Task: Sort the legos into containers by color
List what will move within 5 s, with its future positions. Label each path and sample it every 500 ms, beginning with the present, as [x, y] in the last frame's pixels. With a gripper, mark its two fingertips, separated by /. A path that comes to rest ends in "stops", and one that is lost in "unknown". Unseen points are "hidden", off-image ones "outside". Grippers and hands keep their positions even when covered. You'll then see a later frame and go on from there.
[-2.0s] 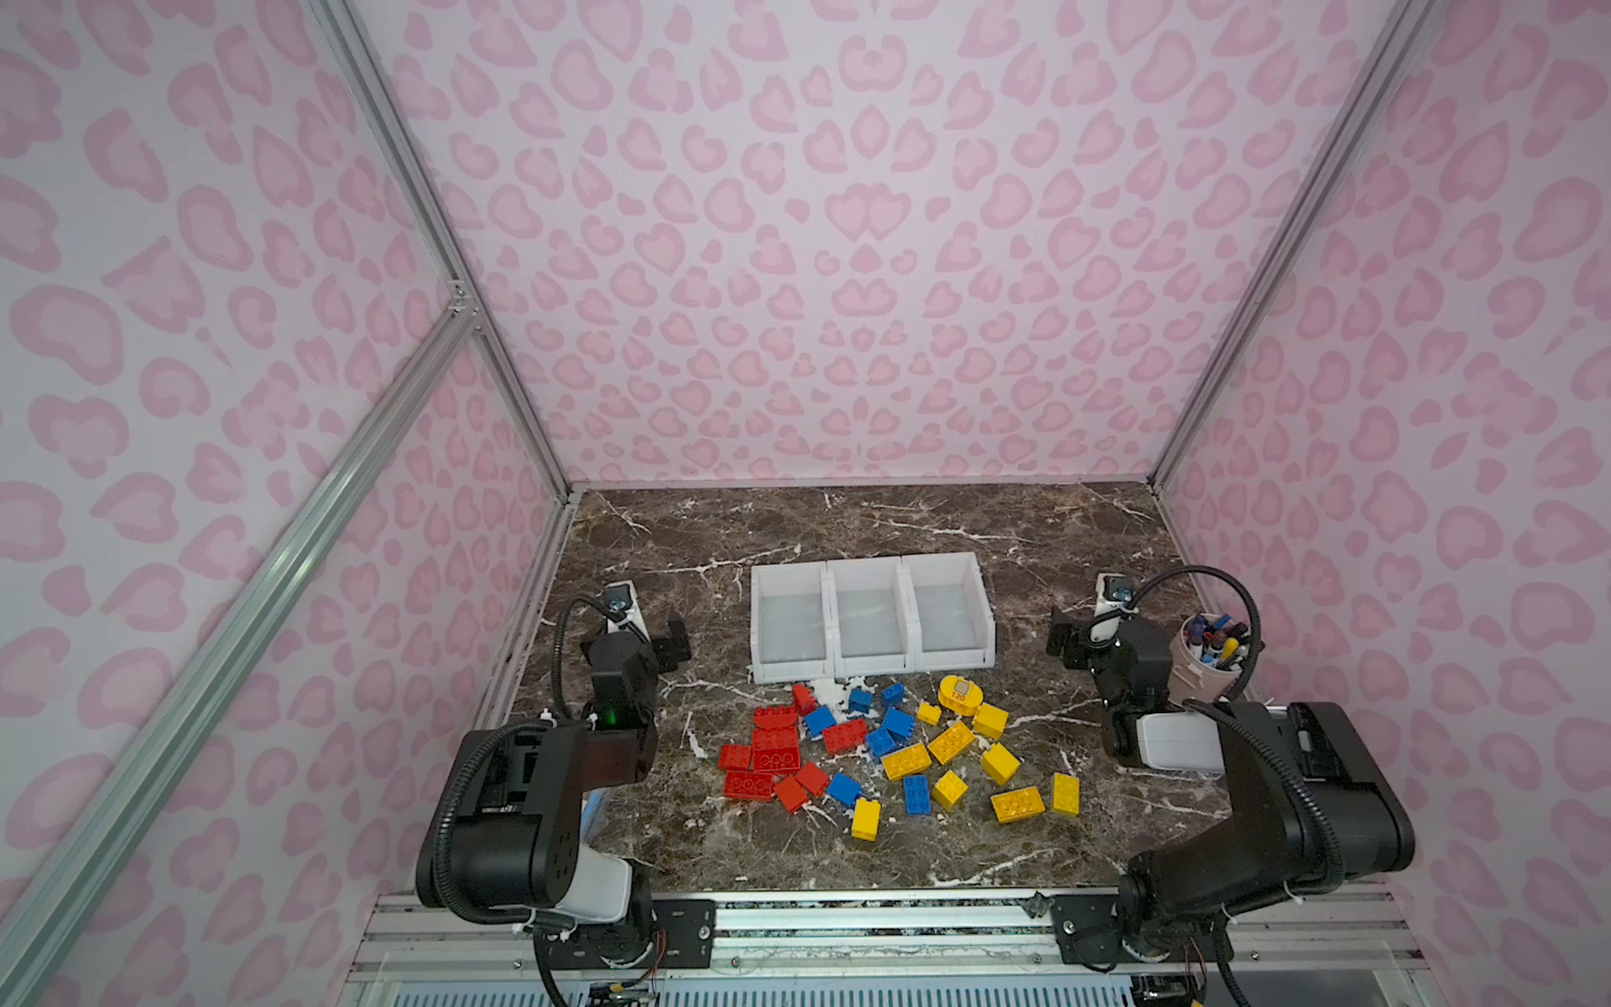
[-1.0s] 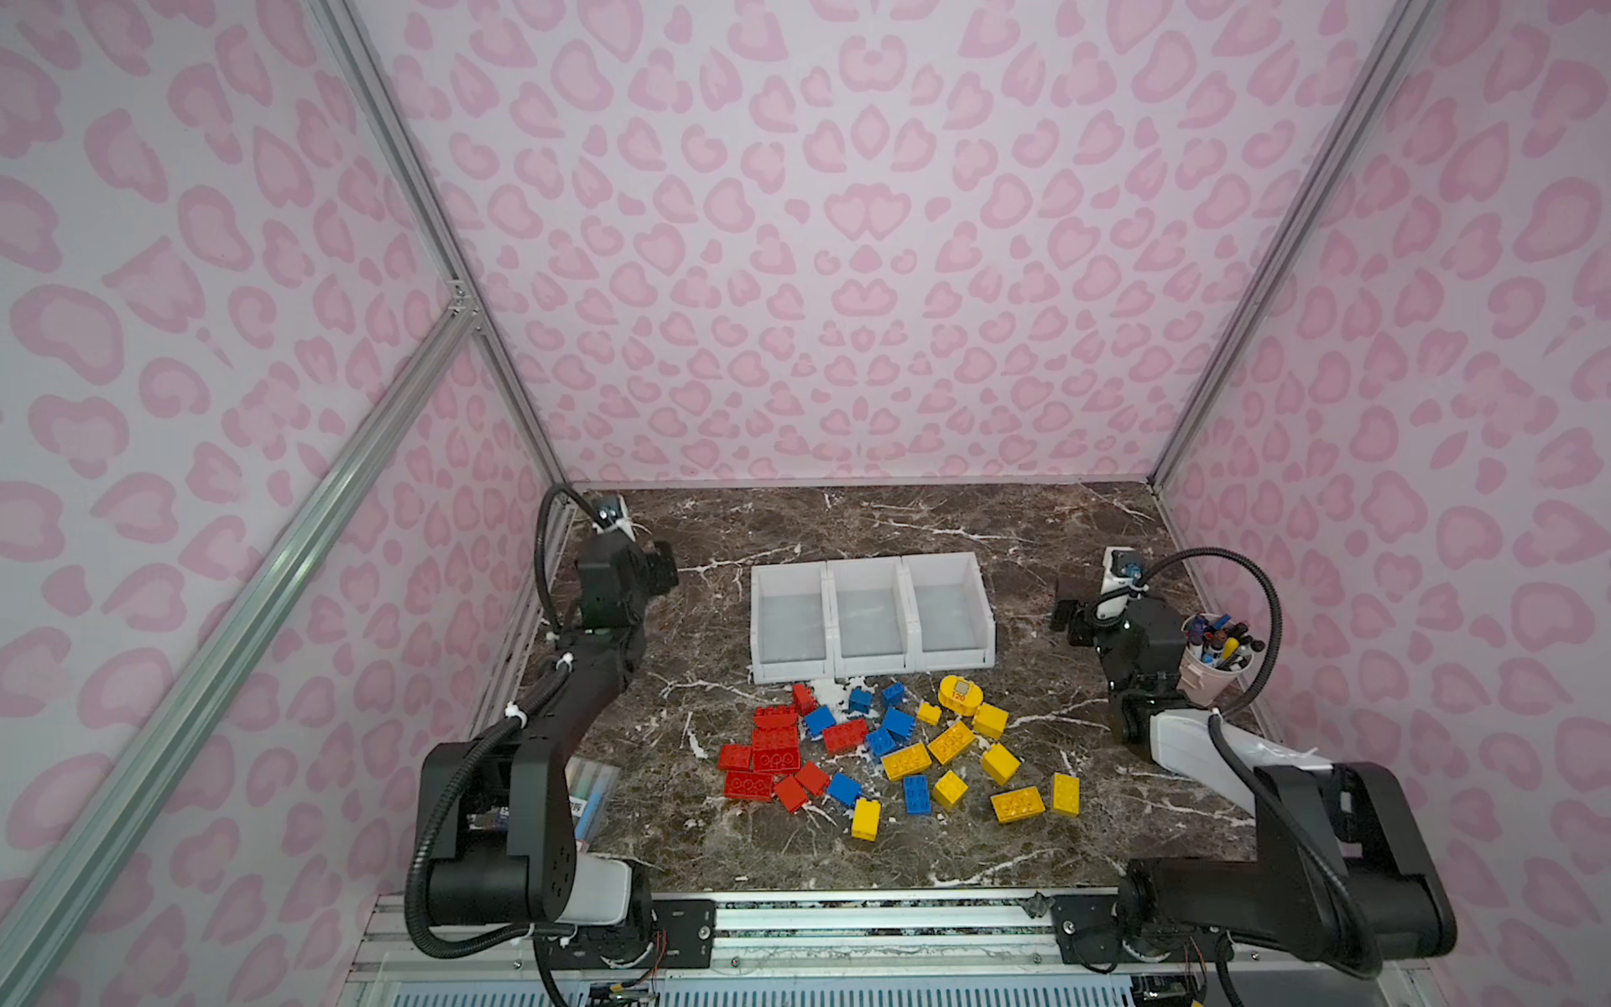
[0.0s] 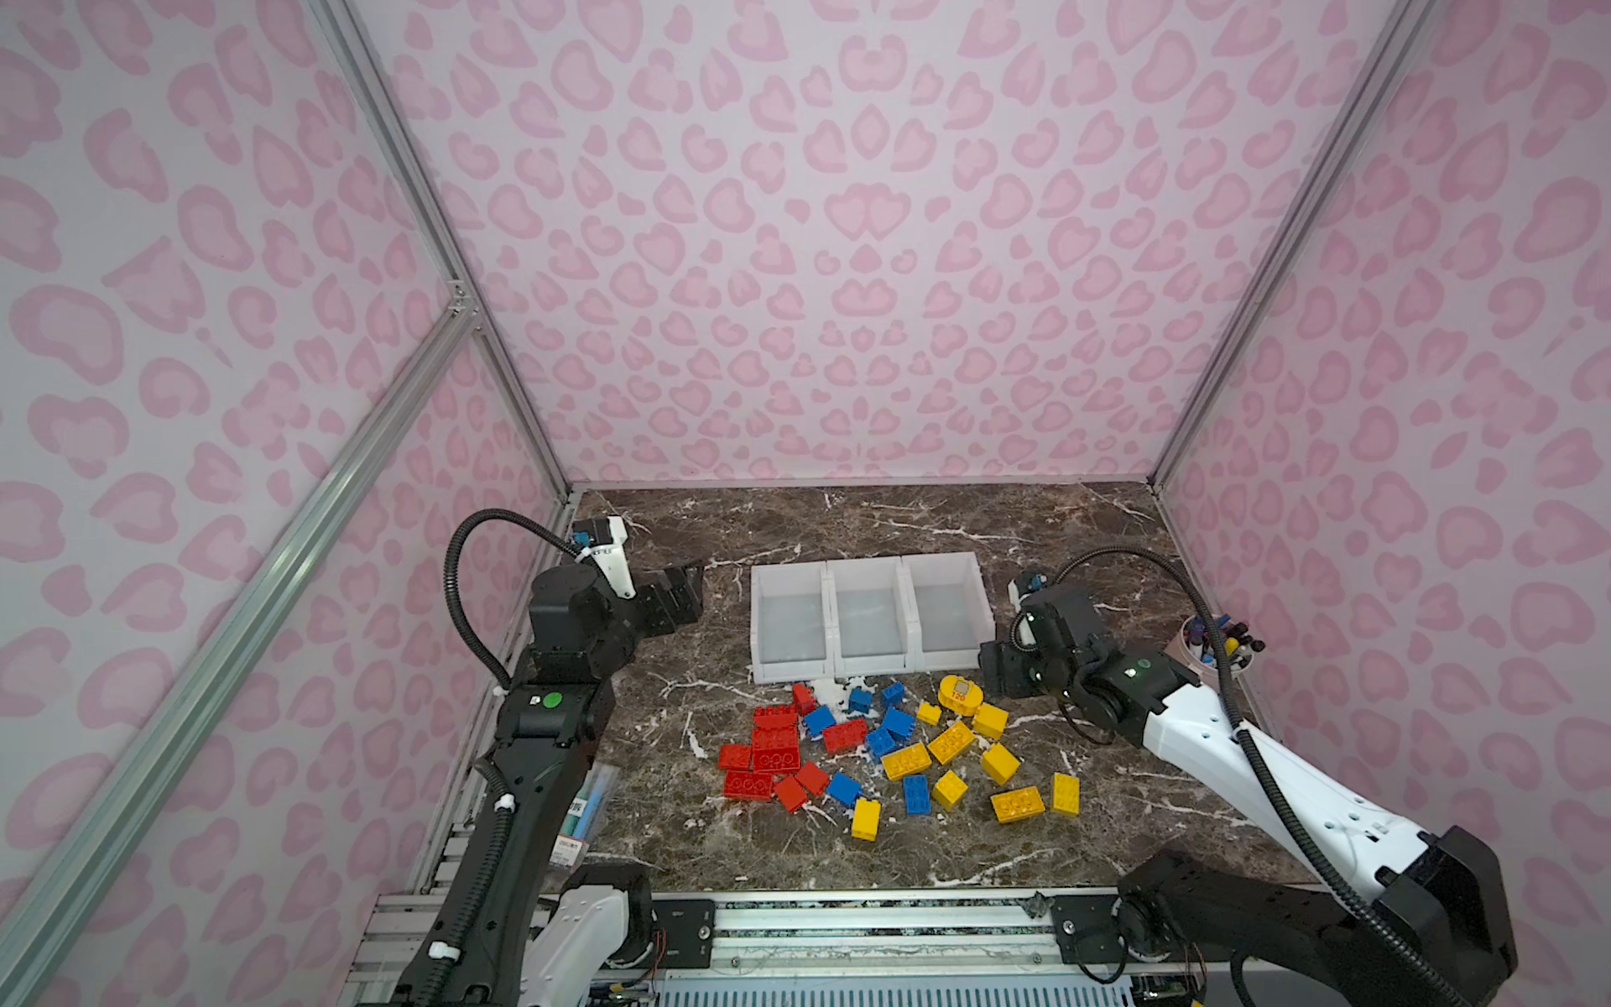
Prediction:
square yellow brick: [989, 720] [989, 720] [989, 720] hidden hidden hidden hidden hidden hidden [946, 609] [946, 609]
robot's left gripper: [643, 575]/[702, 564] [660, 600]/[717, 589] [671, 606]/[727, 598] [676, 609]/[730, 601] stops
robot's right gripper: [982, 659]/[1041, 651] [982, 696]/[1034, 696] [980, 703]/[1023, 707] [971, 708]/[1010, 712] [982, 720]/[1016, 725] [986, 706]/[1013, 710] [970, 611]/[997, 612] [929, 590]/[952, 588] [926, 597]/[958, 595] [954, 628]/[992, 625] [973, 738]/[1015, 730]

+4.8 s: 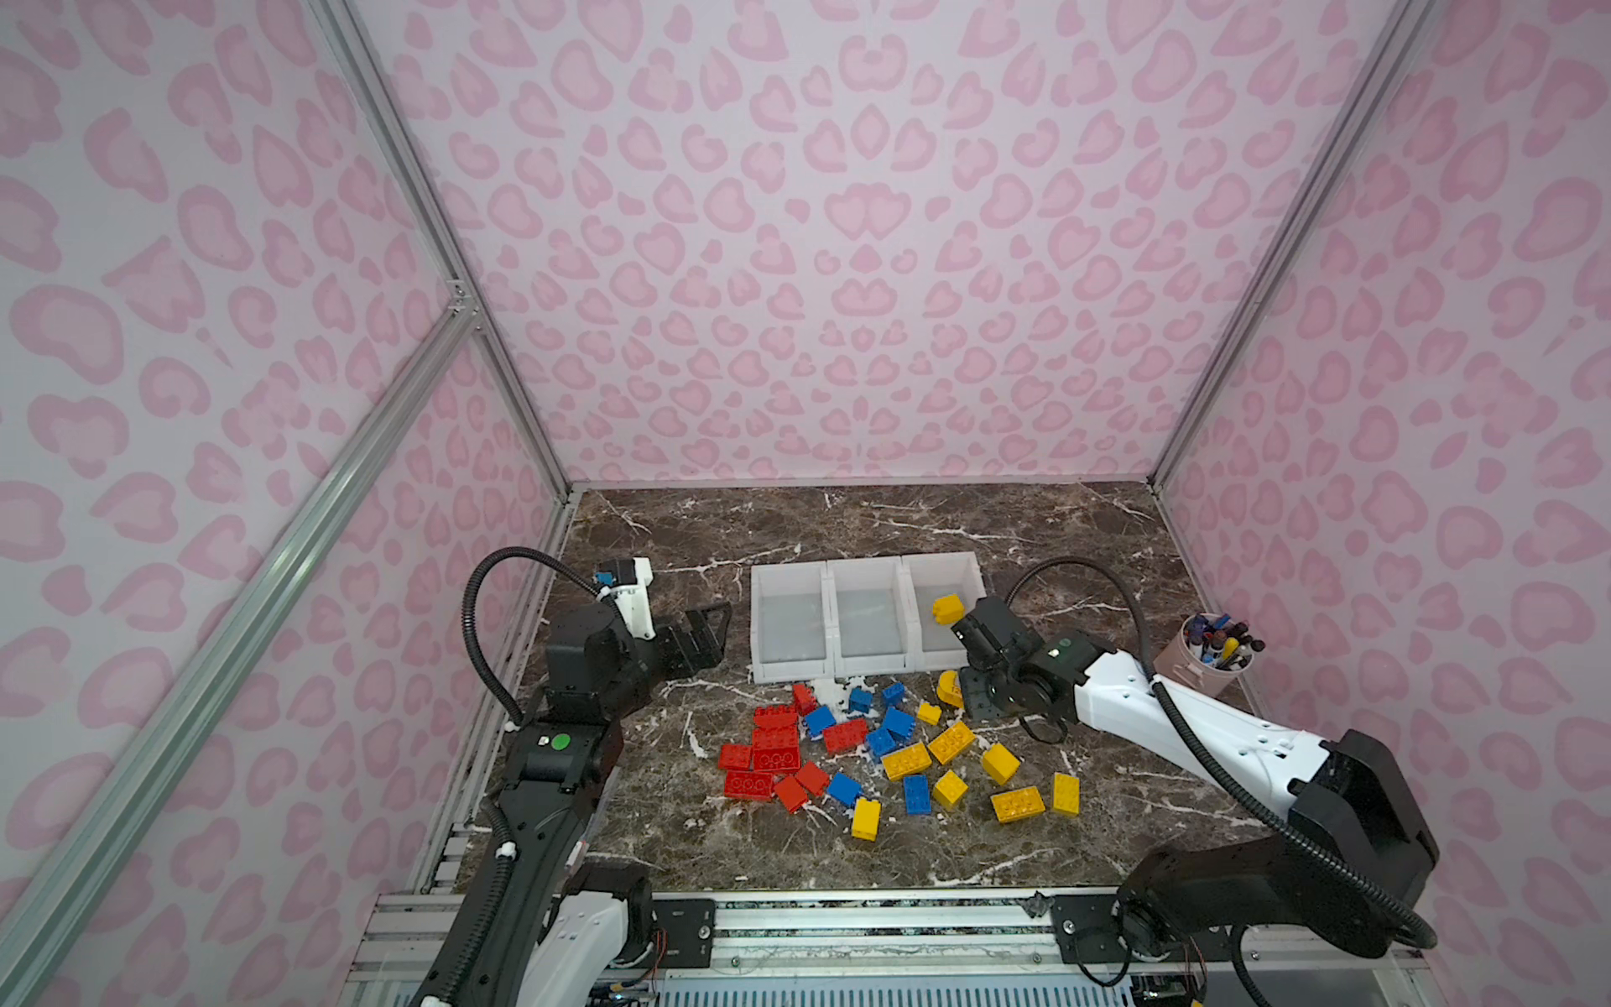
square yellow brick: [946, 609] [946, 609] hidden hidden hidden [946, 609] [946, 609] [946, 609] [942, 588] [934, 551] [934, 551]
square yellow brick: [999, 763] hidden hidden hidden [949, 637] [949, 637] [949, 637] [949, 637] [946, 615] [941, 579] [941, 579]
robot's right gripper: [971, 695]/[1012, 689] [980, 764]/[1022, 757] [981, 750]/[1003, 746] [964, 628]/[984, 627] [944, 617]/[965, 615] [944, 604]/[979, 601] [951, 685]/[991, 677] [939, 692]/[979, 681] [934, 691]/[963, 682] [952, 688]/[975, 681] [948, 576]/[971, 572]

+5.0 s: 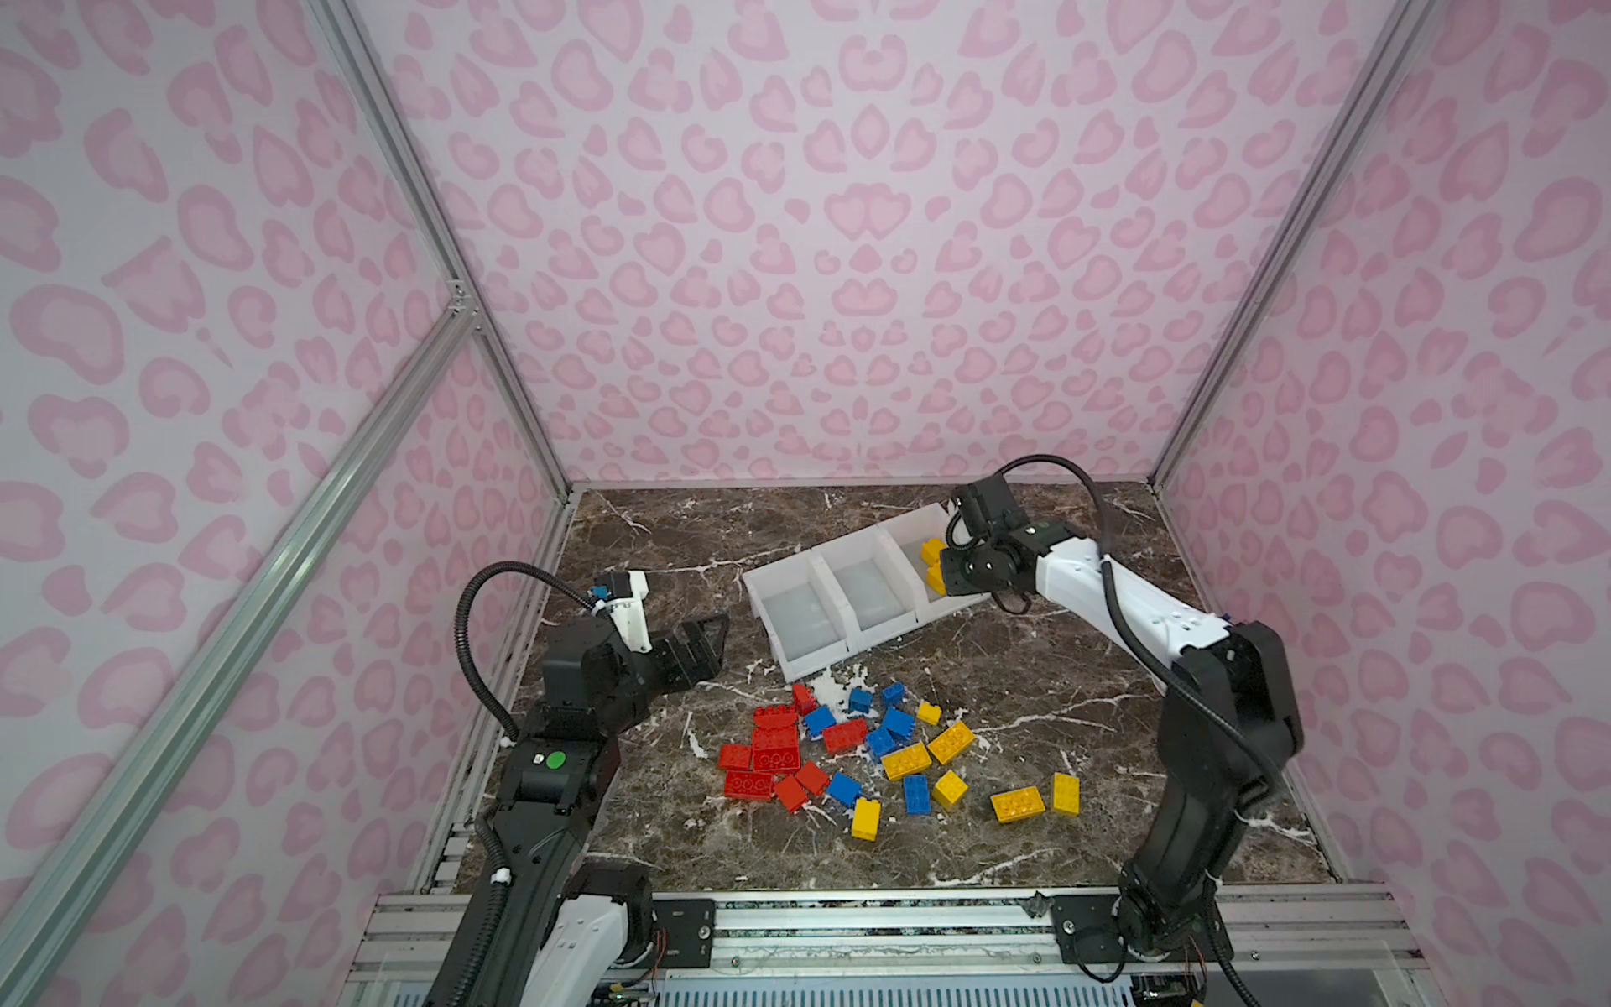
square yellow brick: [934, 551] hidden [936, 551] [936, 551] [936, 551] [936, 551] [936, 551] [936, 551] [942, 568] [948, 582] [949, 584]
square yellow brick: [941, 579] [941, 579] [946, 581] [946, 582] [946, 582] [946, 582] [946, 582] [946, 582] [949, 598] [955, 612] [957, 614]
long yellow brick: [951, 743] [951, 743] [951, 743] [951, 743] [951, 743] [951, 743] hidden [949, 750] [949, 750] [954, 752] [969, 709]
robot's left gripper: [675, 632]/[727, 619] [675, 633]/[727, 620] [675, 633]/[727, 620] [675, 635]/[727, 622] [697, 650]/[750, 633] [738, 625]/[787, 611] [747, 626]/[791, 616] [755, 624]/[783, 620] [754, 620]/[768, 619] [734, 614]/[772, 612] [706, 612]/[750, 605]
robot's right gripper: [948, 576]/[971, 572] [915, 561]/[942, 554] [925, 564]/[960, 556] [958, 639]/[995, 632] [953, 687]/[992, 681] [950, 719]/[990, 717] [936, 728]/[977, 735] [931, 731]/[971, 741] [934, 733]/[974, 742] [939, 738]/[967, 745] [961, 715]/[978, 719]

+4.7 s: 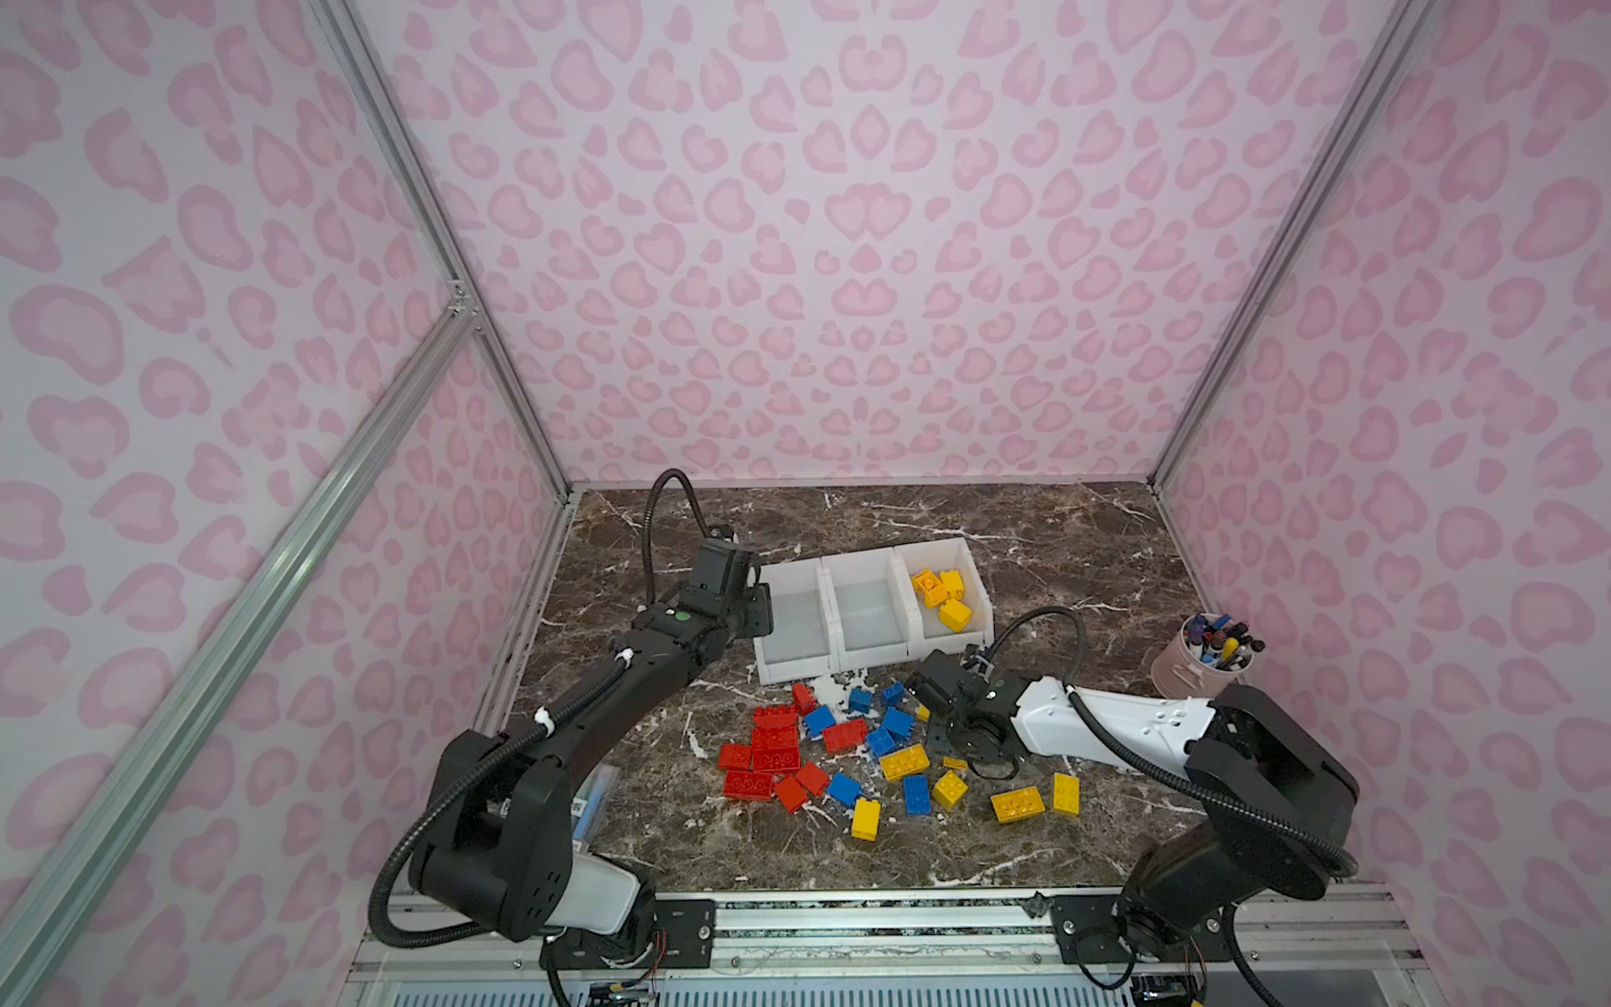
long yellow brick: [957, 753] [977, 680] [953, 615] [939, 619] stops
long yellow brick: [1017, 806] [1017, 806] [1017, 806] [1017, 806] [1017, 806] [1017, 806] [1015, 806] [1007, 803] [1004, 803] [1002, 680] [974, 644]
robot's left gripper: [725, 604]/[766, 601] [694, 612]/[743, 604] [676, 636]/[739, 622] [677, 645]/[741, 629] [681, 655]/[744, 639] stops
robot's right gripper: [946, 734]/[966, 739] [966, 661]/[984, 665] [942, 595]/[958, 595] [930, 588]/[961, 588] [953, 660]/[990, 660] [985, 745]/[1028, 755] [1011, 785]/[1051, 809] [992, 773]/[1027, 795] [995, 777]/[1013, 786] [993, 655]/[1011, 663] [950, 564]/[967, 567]

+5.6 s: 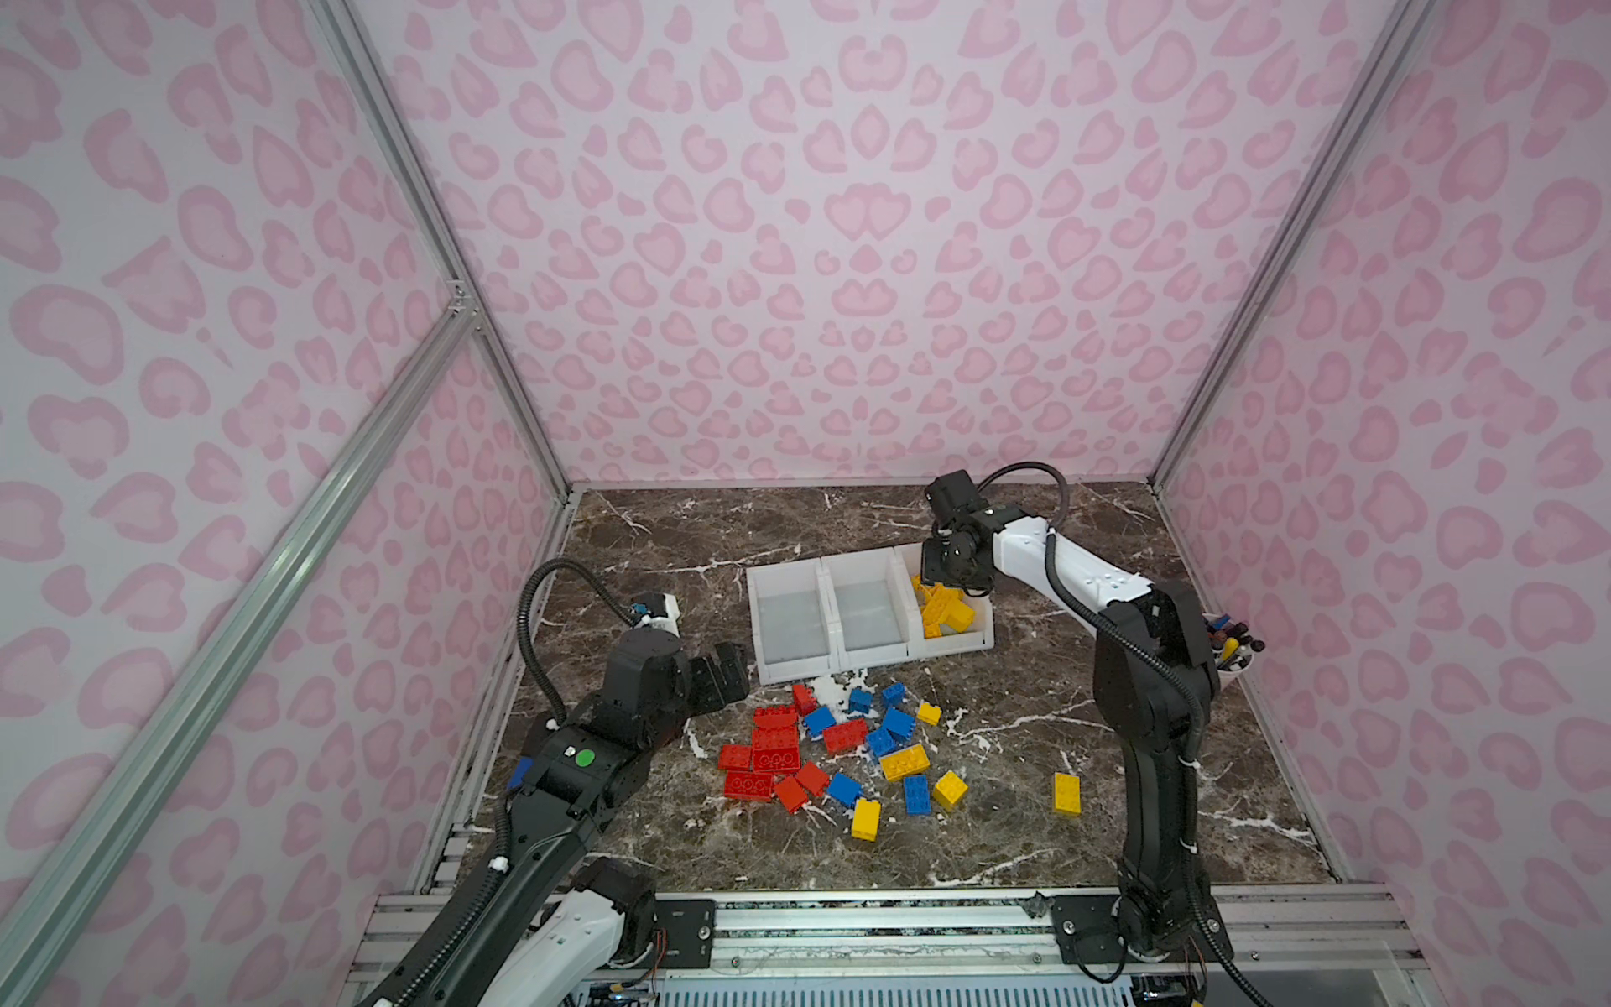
square yellow brick: [949, 788] [949, 788] hidden hidden hidden hidden hidden hidden hidden [931, 577] [931, 577]
robot's right gripper: [928, 574]/[963, 577] [947, 644]/[989, 648] [928, 753]/[971, 747] [932, 784]/[970, 772] [930, 793]/[969, 777] [937, 797]/[967, 782] [944, 767]/[962, 759] [943, 602]/[961, 600] [920, 575]/[947, 574] [960, 605]/[999, 607] [1039, 739]/[1084, 752]

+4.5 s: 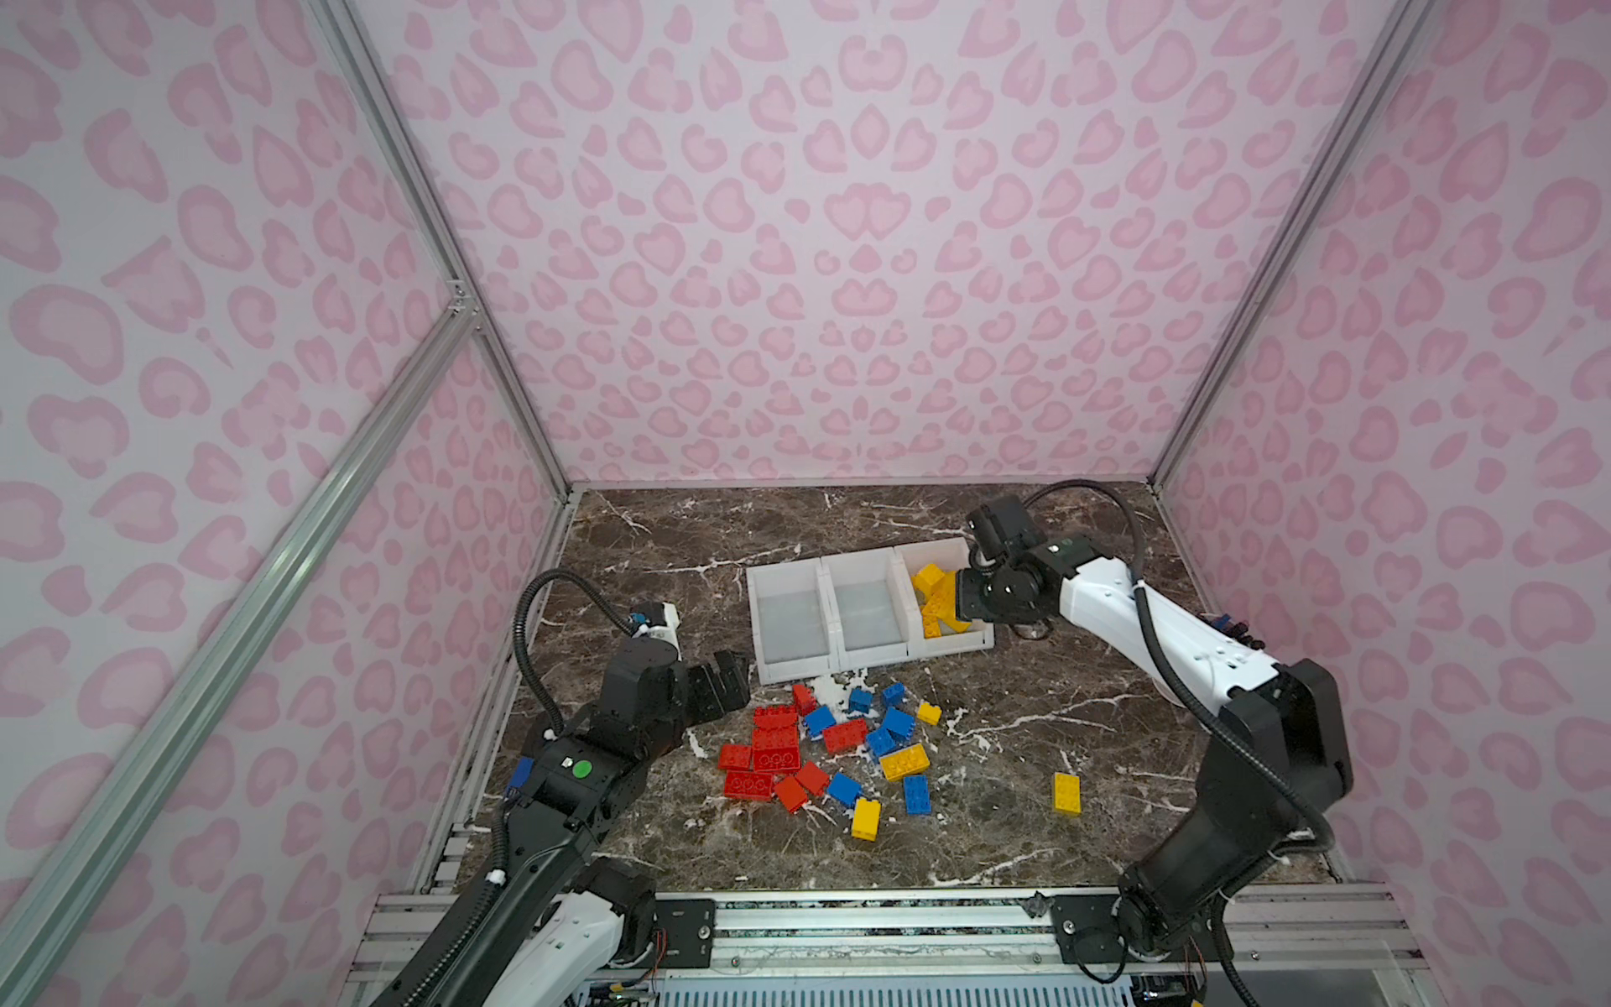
rectangular yellow brick: [1065, 793] [1065, 794] [1065, 795] [1045, 752] [994, 645] [956, 593] stops
robot's right gripper: [960, 605]/[999, 607] [1039, 739]/[1084, 752] [1050, 774]/[1089, 789] [1052, 777]/[1073, 785] [995, 620]/[1015, 625] [934, 581]/[952, 581] [911, 585]/[942, 583] [923, 579]/[957, 576] [911, 696]/[941, 686] [910, 717]/[932, 706] [923, 706]/[934, 701]

